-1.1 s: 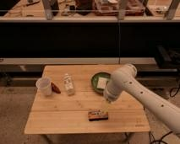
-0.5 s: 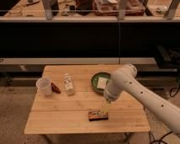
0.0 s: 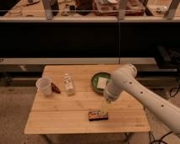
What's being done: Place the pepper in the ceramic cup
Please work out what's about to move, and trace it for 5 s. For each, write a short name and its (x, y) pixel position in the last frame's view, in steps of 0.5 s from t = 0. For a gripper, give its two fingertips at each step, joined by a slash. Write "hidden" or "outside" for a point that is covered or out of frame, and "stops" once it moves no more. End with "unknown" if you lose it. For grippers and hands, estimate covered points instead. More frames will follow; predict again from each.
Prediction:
robot's right gripper: (105, 95)/(102, 114) (105, 95)/(102, 114) (102, 88)/(98, 106) (94, 76)/(89, 92) (92, 76)/(87, 92) (73, 75)/(70, 92) (63, 75)/(59, 92) (60, 77)/(57, 93) (60, 77)/(57, 93) (58, 79)/(54, 94) (56, 81)/(53, 95)

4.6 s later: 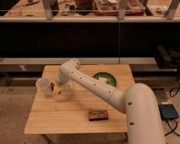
dark red pepper: (55, 88) (55, 88) (55, 88) (55, 88) (55, 89) (54, 86) (53, 79) (49, 78) (42, 79) (38, 82) (37, 84)
white cup: (44, 87) (44, 87) (44, 87) (44, 87) (43, 88) (42, 89) stops
clear plastic bottle: (69, 85) (69, 85) (69, 85) (69, 85) (69, 85) (71, 84) (73, 83) stops
robot's right gripper: (58, 79)/(54, 95) (56, 81)/(52, 96) (56, 82)/(52, 97) (56, 86)/(54, 95) (56, 87)/(54, 93) (61, 85)/(60, 87) (60, 80)/(59, 83) (55, 75)/(54, 79) (48, 78)/(48, 81) (43, 82)/(43, 86) (43, 78)/(44, 92)

